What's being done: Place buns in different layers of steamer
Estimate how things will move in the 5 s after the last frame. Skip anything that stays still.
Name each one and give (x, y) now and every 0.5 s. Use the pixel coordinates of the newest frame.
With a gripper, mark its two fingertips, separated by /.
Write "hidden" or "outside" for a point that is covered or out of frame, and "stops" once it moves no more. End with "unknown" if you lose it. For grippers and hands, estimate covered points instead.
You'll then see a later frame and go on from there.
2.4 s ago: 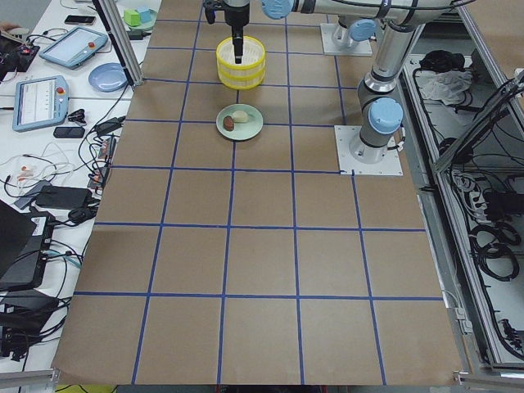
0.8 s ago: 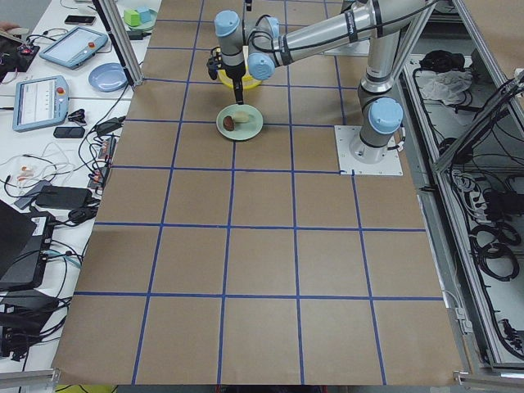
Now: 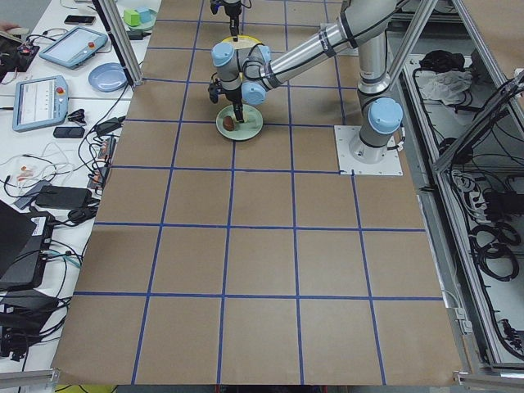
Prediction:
white bun: (240, 116) (241, 117) (234, 112) (226, 106) (226, 93) (230, 75) (234, 59) hidden hidden hidden hidden
yellow steamer layer: (241, 55) (235, 52) (234, 35) (234, 17) (234, 8) (234, 4) (234, 1) (234, 2) (234, 4) (234, 12) (233, 34)
robot's left gripper: (243, 122)/(241, 108) (243, 122)/(241, 108) (243, 122)/(241, 112) (232, 111)/(232, 109) (221, 87)/(221, 85) (228, 60)/(228, 59) (238, 60)/(238, 58) (242, 65)/(242, 56) (241, 67)/(240, 52) (230, 85)/(231, 70) (221, 112)/(224, 96)
robot's right gripper: (236, 42)/(238, 35) (238, 39)/(238, 38) (240, 28)/(240, 27) (239, 1)/(239, 0) outside outside outside outside outside outside (237, 26)/(237, 24)

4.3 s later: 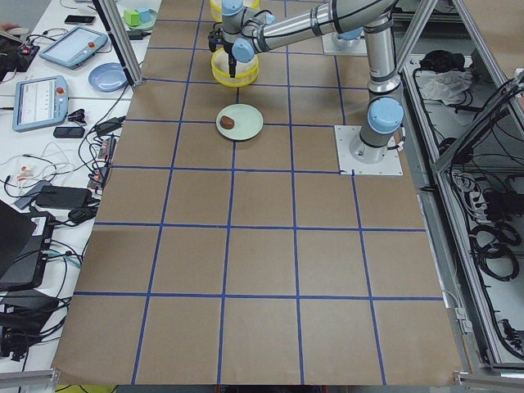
brown bun: (227, 123) (227, 123) (227, 123) (227, 123) (227, 123) (224, 115) (218, 100) (216, 86) (224, 75) (232, 65) (237, 59)
yellow steamer layer: (234, 5) (233, 28) (233, 45) (234, 51) (235, 54) stops
robot's left gripper: (233, 78)/(233, 63) (224, 102)/(226, 87) (226, 125)/(228, 108) (232, 129)/(232, 113) (233, 128)/(233, 120) (232, 124)/(232, 123) (223, 113)/(223, 112) (219, 80)/(219, 79) (229, 55)/(229, 54) (239, 56)/(239, 55) (241, 62)/(241, 55)
robot's right gripper: outside (237, 17)/(237, 16) (238, 35)/(238, 34) (238, 38)/(238, 37) (239, 41)/(240, 39) (239, 40)/(240, 36) (239, 4)/outside outside outside outside outside

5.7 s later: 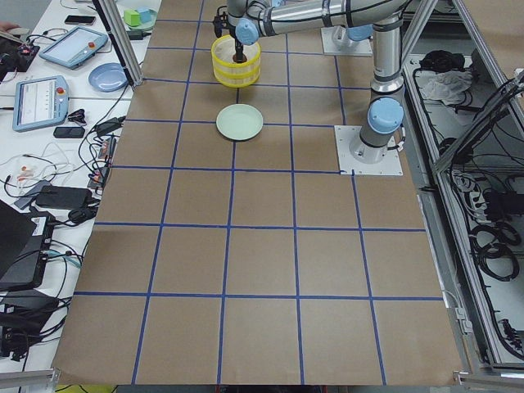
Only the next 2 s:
robot's left gripper: (240, 64)/(240, 48) (233, 64)/(233, 47) (232, 62)/(232, 45) (236, 54)/(235, 38) (237, 54)/(237, 37)

